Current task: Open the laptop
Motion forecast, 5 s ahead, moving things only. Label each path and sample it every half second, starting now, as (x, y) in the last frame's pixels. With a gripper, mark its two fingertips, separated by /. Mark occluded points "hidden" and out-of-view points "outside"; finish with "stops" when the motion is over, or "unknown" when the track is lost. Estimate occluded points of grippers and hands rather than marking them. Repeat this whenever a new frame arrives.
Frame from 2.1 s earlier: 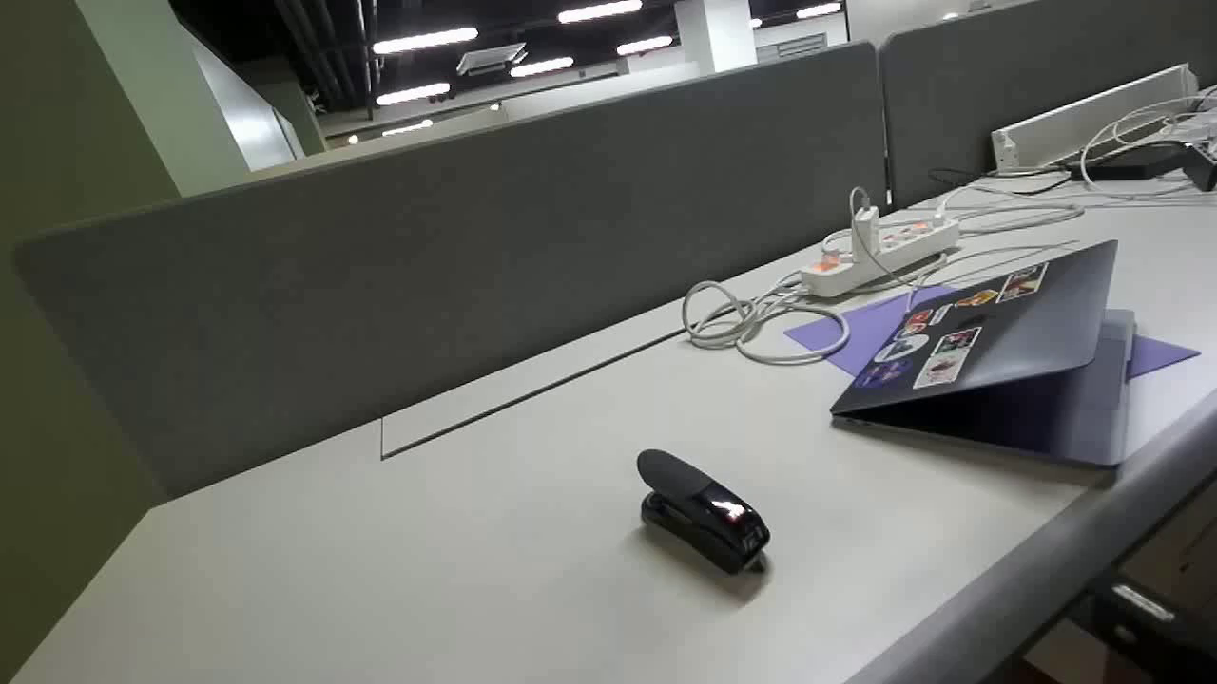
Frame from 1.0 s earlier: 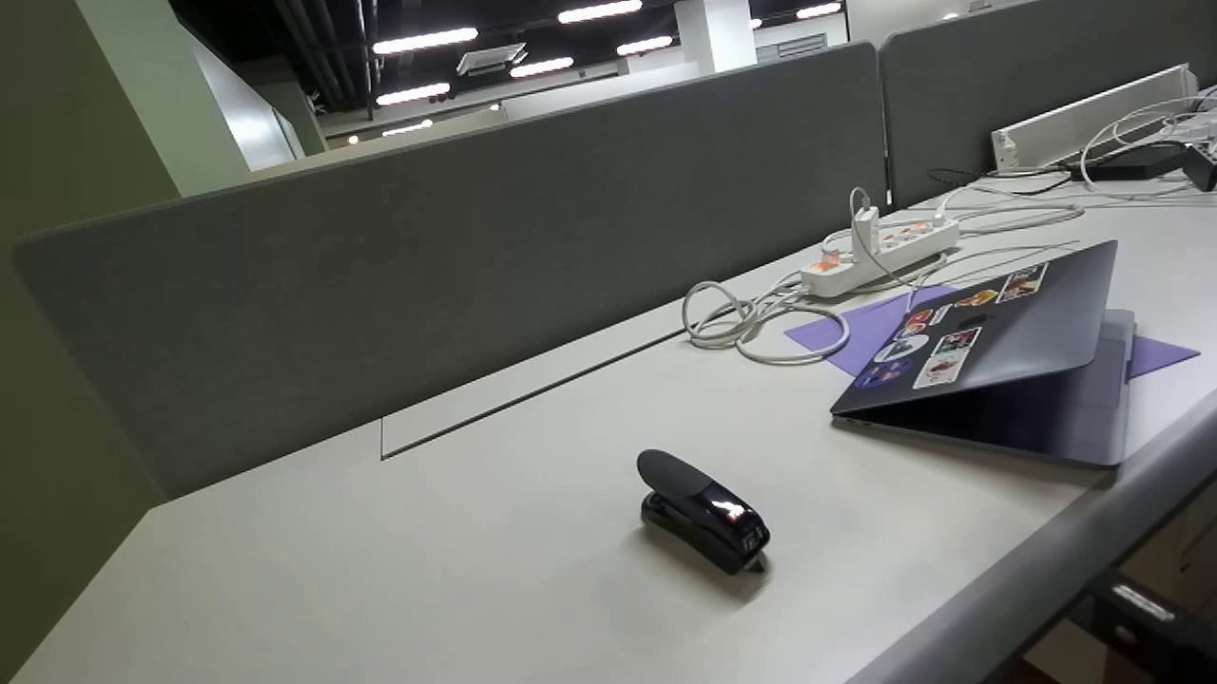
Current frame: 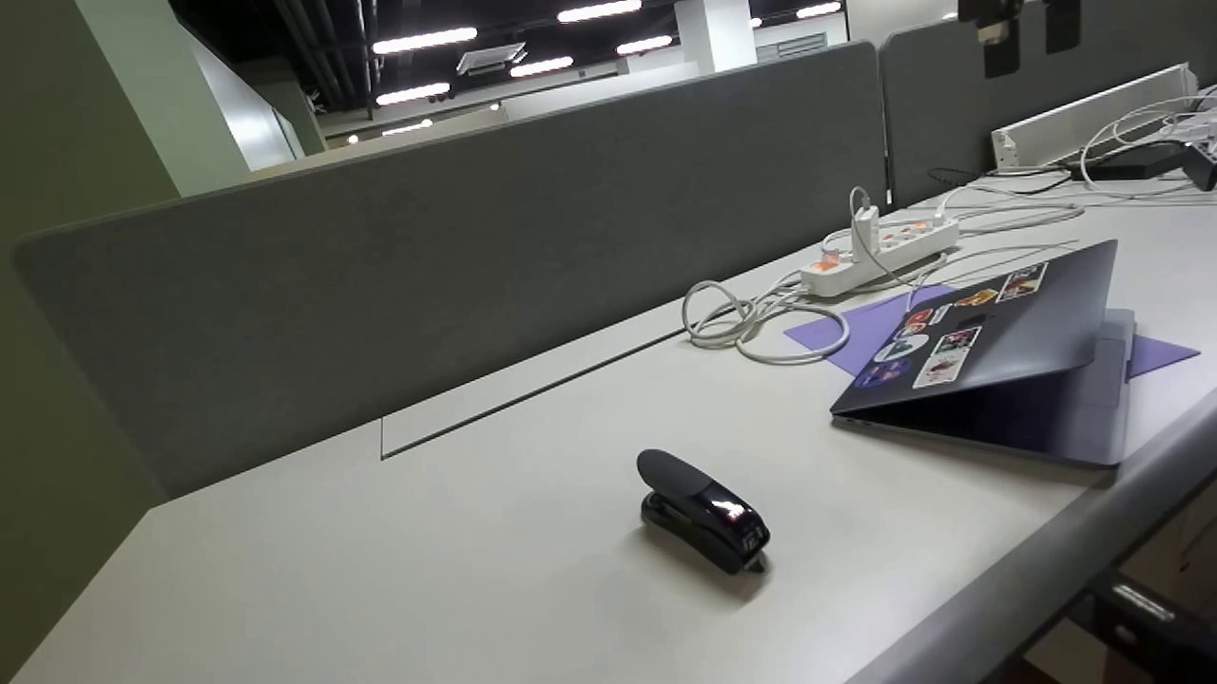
gray laptop with stickers: (995, 365) (995, 365) (995, 365) (995, 365) (995, 365) (987, 364) (970, 361) (946, 358) (909, 355) (871, 351) (854, 350)
purple sheet: (983, 350) (983, 350) (983, 350) (983, 350) (983, 350) (982, 350) (979, 350) (975, 350) (967, 351) (958, 353) (955, 353)
black robot gripper: (1004, 74)/(1063, 49) (1014, 96)/(1068, 70) (1049, 141)/(1097, 114) (1111, 192)/(1159, 162) (1142, 243)/(1182, 217) (1123, 275)/(1147, 256) (1093, 283)/(1107, 271) (1048, 282)/(1055, 275) (974, 263)/(981, 256) (900, 243)/(907, 237) (858, 212)/(865, 207)

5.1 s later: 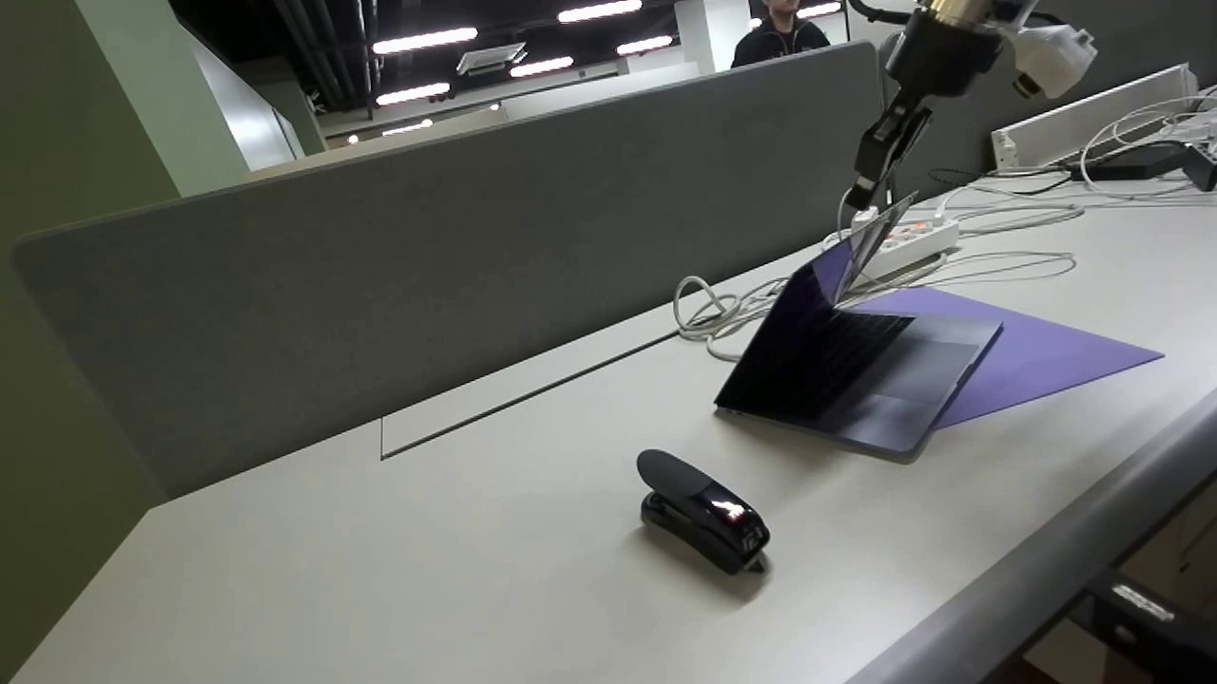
gray laptop with stickers: (854, 350) (854, 350) (854, 350) (854, 350) (854, 350) (854, 350) (850, 348) (842, 342) (835, 336) stops
black robot gripper: (856, 207)/(863, 201) (866, 193)/(874, 189) (877, 203)/(885, 198) (888, 213)/(896, 208) (888, 220)/(896, 215) (882, 226)/(890, 220) (865, 230)/(873, 224) (833, 224)/(841, 218) (812, 217)/(820, 211) (782, 188)/(790, 184) (768, 156)/(775, 152)

